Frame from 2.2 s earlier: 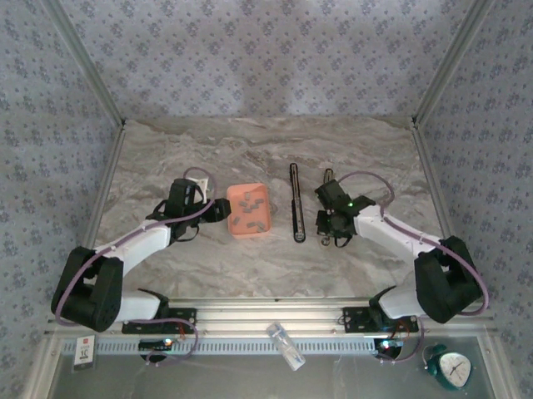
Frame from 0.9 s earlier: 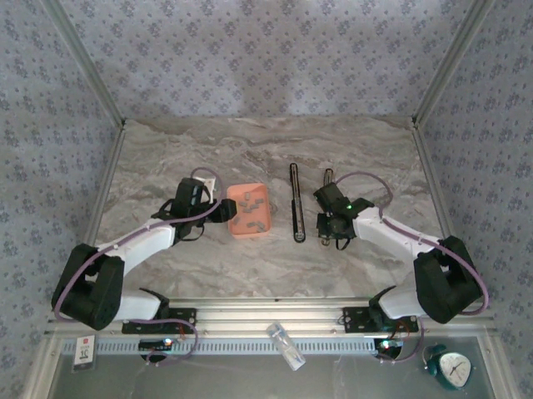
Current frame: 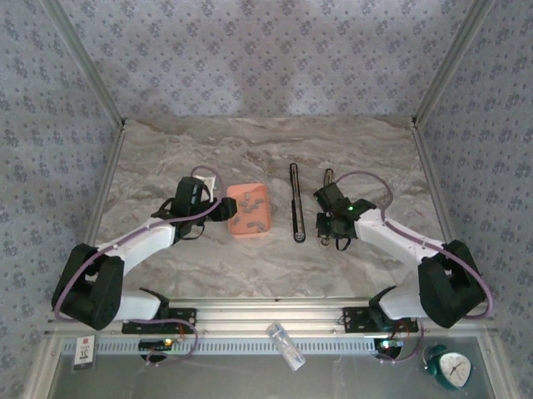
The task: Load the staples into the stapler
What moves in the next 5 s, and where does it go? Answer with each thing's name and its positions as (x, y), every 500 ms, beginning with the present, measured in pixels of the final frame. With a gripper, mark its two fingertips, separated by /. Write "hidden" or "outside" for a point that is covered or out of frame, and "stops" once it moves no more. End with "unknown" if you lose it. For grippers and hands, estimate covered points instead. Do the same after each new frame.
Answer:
robot's left gripper: (222, 206)/(235, 205) (223, 206)/(236, 205) (223, 205)/(236, 204) (223, 205)/(236, 204) (219, 202)/(232, 199) (194, 203)/(206, 195) (181, 208)/(192, 199) stops
robot's right gripper: (326, 229)/(330, 229) (325, 231)/(329, 231) (325, 232)/(329, 232) (322, 225)/(331, 225) (298, 202)/(309, 202) (258, 199)/(270, 198) (247, 209)/(258, 207) (246, 205)/(259, 204) (241, 208)/(253, 207) stops

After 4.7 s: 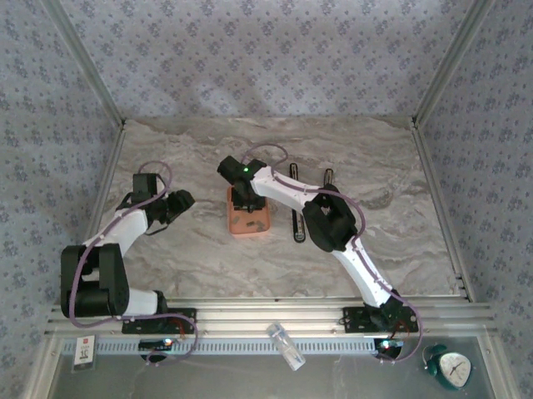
robot's left gripper: (181, 211)/(191, 202) (181, 211)/(191, 201) (182, 210)/(192, 201) (182, 210)/(192, 201) (182, 211)/(193, 202) (182, 211)/(193, 202) (182, 210)/(192, 201) (182, 206)/(192, 198) (198, 222)/(209, 215) stops
robot's right gripper: (243, 207)/(254, 207) (244, 203)/(257, 202) (241, 203)/(253, 203) (241, 209)/(253, 209) (242, 209)/(253, 210) (245, 207)/(252, 207) (252, 207)/(259, 206) (261, 223)/(267, 220) (272, 260)/(273, 254) (282, 271)/(281, 264) (281, 271)/(280, 259)

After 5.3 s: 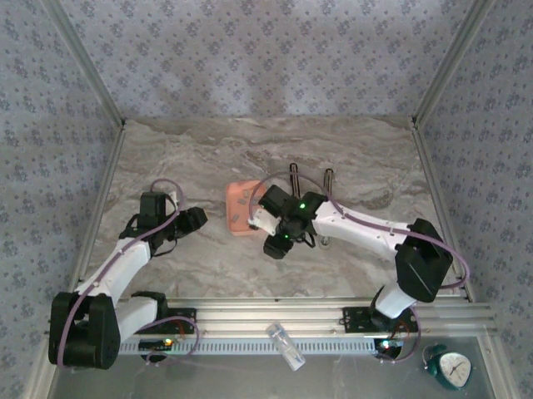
grey staple strip: hidden hidden hidden (281, 264) (282, 265) hidden hidden hidden hidden hidden (300, 228)
robot's left gripper: (193, 223)/(205, 217) (193, 227)/(205, 220) (193, 227)/(205, 220) (193, 227)/(205, 220) (193, 228)/(205, 221) (196, 226)/(207, 220) (205, 211)/(217, 207) (206, 208)/(217, 203) stops
robot's right gripper: (271, 252)/(277, 239) (277, 254)/(286, 253) (282, 263)/(291, 262) (278, 263)/(285, 262) (281, 264)/(285, 264) (282, 252)/(285, 252) (298, 225)/(301, 225) (298, 219)/(300, 219) (300, 225)/(302, 225) (297, 223)/(301, 222) (277, 217)/(284, 215)

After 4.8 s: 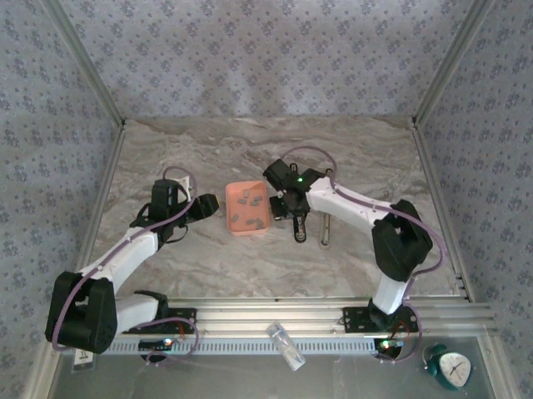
robot's left gripper: (205, 206)/(217, 201) (203, 207)/(215, 203) (203, 207)/(215, 203) (203, 207)/(216, 203) (203, 206)/(216, 201) (204, 206)/(216, 201) (224, 192)/(237, 203) (246, 195)/(252, 215) (257, 195)/(261, 216) (262, 195)/(265, 213) (263, 199)/(264, 211)
robot's right gripper: (280, 214)/(288, 212) (275, 221)/(282, 219) (264, 222)/(274, 217) (277, 228)/(285, 219) (278, 229)/(284, 222) (281, 224)/(283, 222) (271, 205)/(273, 204) (268, 200)/(269, 199) (264, 202)/(266, 202) (261, 204)/(262, 203) (260, 204)/(261, 204)

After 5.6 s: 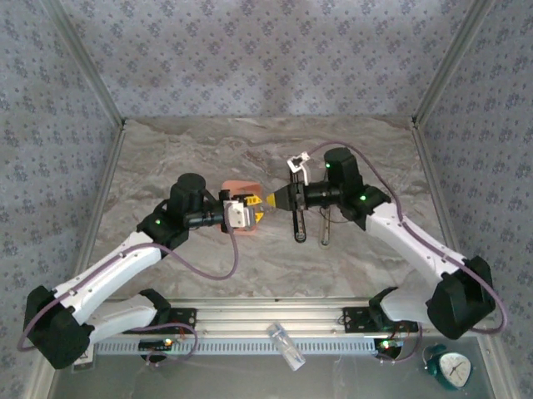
grey staple strip: (265, 204) hidden hidden hidden hidden hidden hidden (262, 260) stops
robot's left gripper: (261, 204)/(262, 212) (266, 232)/(265, 238) (258, 258)/(259, 264) (257, 259)/(259, 265) (259, 255)/(263, 269) (263, 240)/(270, 257) (218, 212)/(236, 218) (183, 220)/(202, 211) stops
robot's right gripper: (267, 200)/(271, 199) (295, 200)/(301, 200) (314, 207)/(321, 207) (332, 209)/(339, 212) (333, 211)/(340, 213) (320, 221)/(328, 223) (298, 237)/(309, 236) (264, 254)/(275, 250) (261, 257)/(271, 254) (259, 259)/(267, 256) (258, 258)/(265, 256)

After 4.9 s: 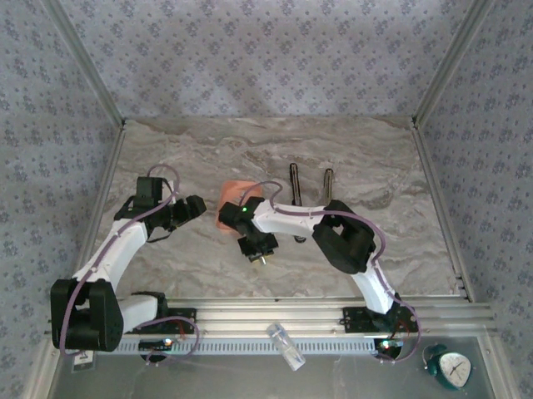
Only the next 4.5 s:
robot's left gripper: (187, 218)/(203, 208) (187, 218)/(204, 208) (187, 218)/(204, 208) (186, 219)/(203, 209) (202, 208)/(218, 204) (222, 205)/(239, 205) (221, 200)/(238, 201) stops
robot's right gripper: (258, 258)/(264, 256) (259, 258)/(265, 256) (261, 258)/(265, 257) (264, 259)/(266, 258) (278, 235)/(280, 235) (307, 223)/(309, 223) (303, 223)/(306, 223) (301, 225)/(303, 224) (299, 223)/(302, 223) (298, 221)/(300, 221)

